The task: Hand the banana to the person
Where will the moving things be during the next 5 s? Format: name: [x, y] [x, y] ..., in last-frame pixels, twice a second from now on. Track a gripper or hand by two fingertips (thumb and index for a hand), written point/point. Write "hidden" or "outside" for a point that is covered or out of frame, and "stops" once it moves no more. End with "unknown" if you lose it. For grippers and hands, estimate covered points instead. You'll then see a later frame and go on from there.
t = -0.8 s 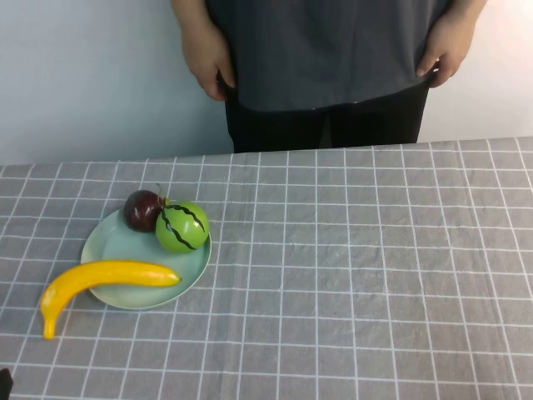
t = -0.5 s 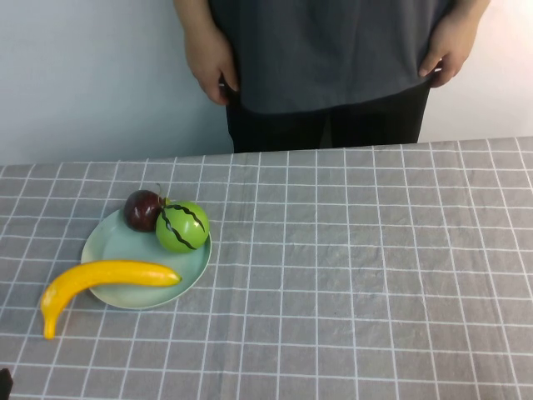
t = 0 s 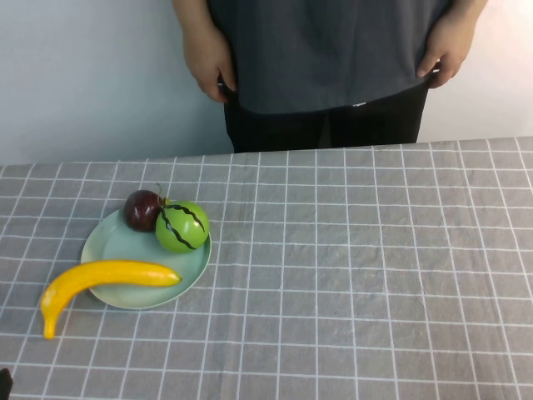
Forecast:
yellow banana: [100, 280] [100, 280] [100, 280] [100, 280] [100, 280] [100, 280] [100, 280] [100, 280] [99, 277] [95, 279] [105, 209]
hand on the left: [234, 89]/[225, 102] [236, 89]/[227, 102] [236, 89]/[227, 102] [236, 90]/[227, 102] [236, 90]/[228, 103] [236, 91]/[228, 103] [236, 91]/[228, 103] [237, 92]/[229, 104] [237, 92]/[229, 104] [234, 96]/[226, 109] [196, 80]/[195, 106]
robot's left gripper: outside [11, 366]/[11, 366] [18, 349]/[18, 349] [28, 353]/[28, 353] [38, 307]/[38, 307] [71, 270]/[73, 274] [73, 257]/[79, 293] [78, 262]/[81, 297] [83, 257]/[86, 288] [82, 266]/[83, 286] [67, 215]/[81, 232]

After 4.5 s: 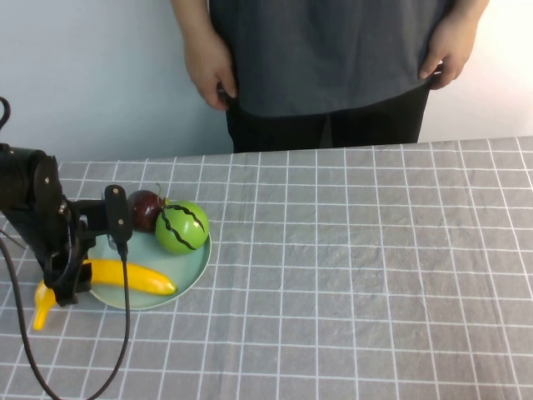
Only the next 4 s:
yellow banana: [95, 279] [105, 209] [116, 138] [123, 82] [122, 81] [127, 82] [132, 84] [138, 85] [144, 85]
hand on the left: [234, 96]/[226, 109] [196, 80]/[195, 106] [157, 64]/[164, 103] [127, 53]/[138, 101] [131, 49]/[138, 100] [136, 50]/[142, 101] [143, 52]/[147, 102] [151, 55]/[153, 103] [158, 56]/[158, 103]
robot's left gripper: [82, 266]/[83, 286] [67, 215]/[81, 232] [65, 96]/[90, 109] [92, 91]/[114, 105] [65, 89]/[116, 116] outside outside outside outside

